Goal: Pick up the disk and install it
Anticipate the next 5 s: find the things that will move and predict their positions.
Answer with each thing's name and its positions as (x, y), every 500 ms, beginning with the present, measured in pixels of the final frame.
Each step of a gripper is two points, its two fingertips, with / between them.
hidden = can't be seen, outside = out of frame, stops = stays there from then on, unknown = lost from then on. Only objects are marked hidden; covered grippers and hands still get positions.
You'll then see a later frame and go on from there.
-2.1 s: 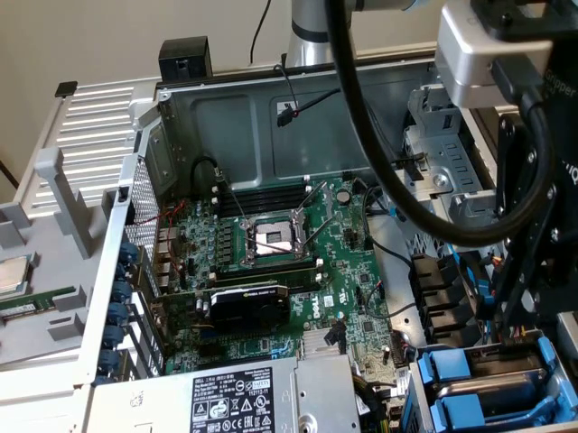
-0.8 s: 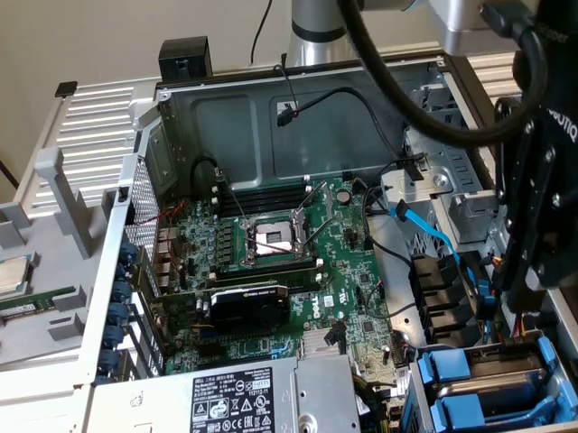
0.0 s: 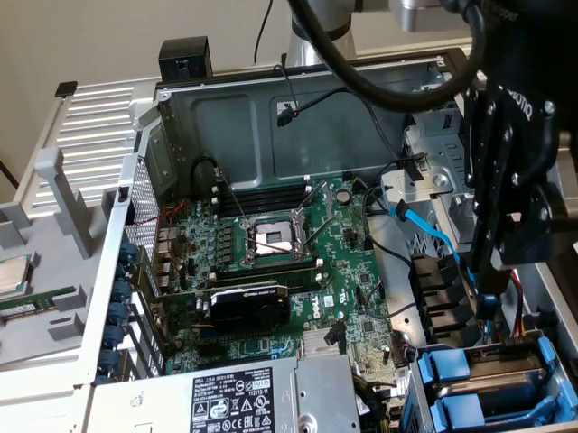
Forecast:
black Robotiq gripper: (490, 292)/(480, 272) (488, 296)/(479, 275) (487, 299)/(478, 278) (485, 302)/(476, 281) (486, 307)/(477, 285) (486, 310)/(477, 288) (487, 315)/(478, 292) (487, 318)/(478, 296) (486, 321)/(477, 298) stops

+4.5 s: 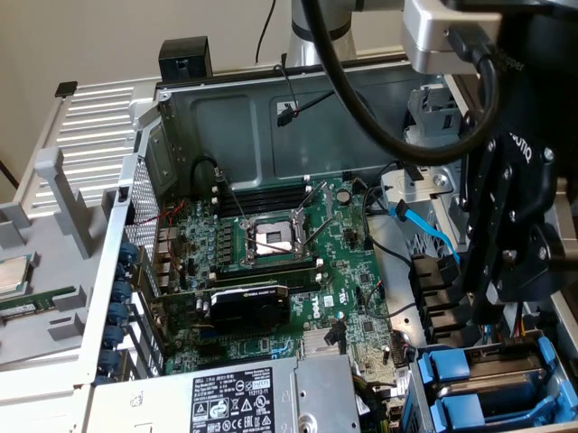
blue SATA cable plug: (485, 302) (485, 302) (484, 303) (481, 303) (480, 304) (480, 304) (480, 304) (480, 312) (482, 321) (483, 329) (485, 330)
black Robotiq gripper: (485, 323)/(476, 300) (483, 323)/(475, 301) (481, 321)/(474, 302) (479, 315)/(475, 304) (478, 312)/(476, 306) (478, 312)/(476, 306) (478, 312)/(476, 306) (479, 321)/(477, 315) (481, 330)/(479, 324) (483, 338)/(482, 331) (485, 339)/(483, 333)

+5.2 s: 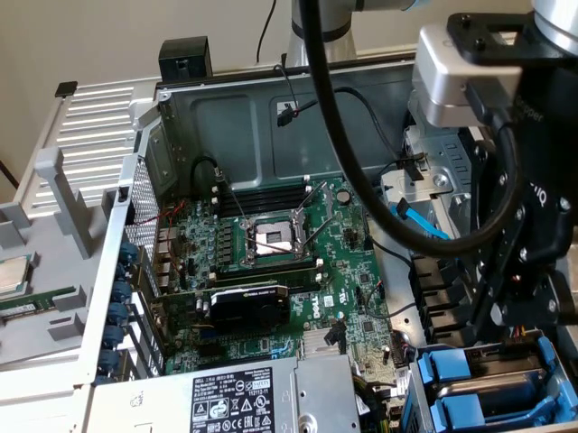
blue SATA cable plug: (485, 331) (485, 331) (485, 332) (485, 334) (487, 336) (489, 337) (488, 340) stops
black Robotiq gripper: (486, 340)/(484, 334) (486, 340)/(484, 334) (485, 341)/(484, 335) (486, 343)/(484, 337) (488, 345)/(487, 338) (490, 346)/(488, 340) (489, 349)/(487, 343) stops

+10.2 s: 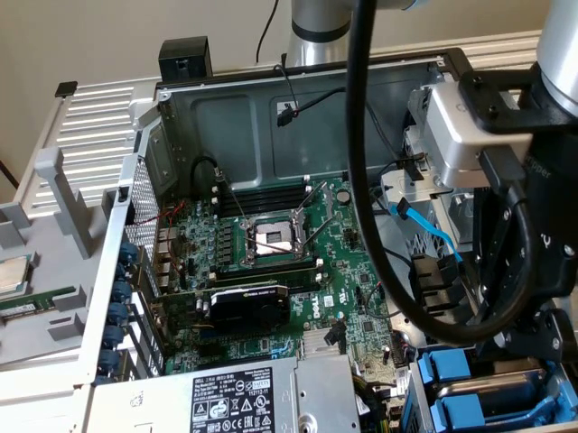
blue SATA cable plug: (486, 347) (486, 348) (486, 348) (486, 348) (488, 346) (489, 344) (491, 343) (493, 340) stops
black Robotiq gripper: (487, 356)/(485, 350) (486, 358)/(484, 351) (486, 358)/(484, 352) (486, 358)/(484, 352) (488, 356)/(486, 349) (490, 353)/(488, 347) (492, 350)/(491, 344) (495, 346)/(493, 340) (502, 338)/(499, 332) (504, 335)/(502, 329) (505, 335)/(502, 328)

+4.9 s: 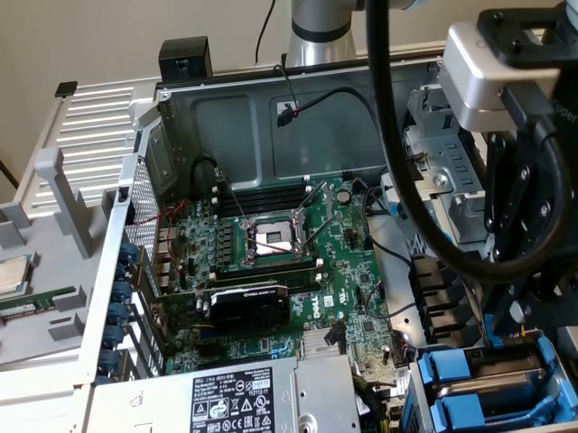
black Robotiq gripper: (505, 335)/(502, 328) (505, 335)/(502, 328) (504, 331)/(502, 324) (506, 327)/(504, 321) (513, 324)/(510, 319) (517, 322)/(514, 317) (513, 322)/(510, 317) (509, 323)/(506, 317) (505, 323)/(502, 318) (508, 322)/(505, 317) (512, 321)/(509, 316)

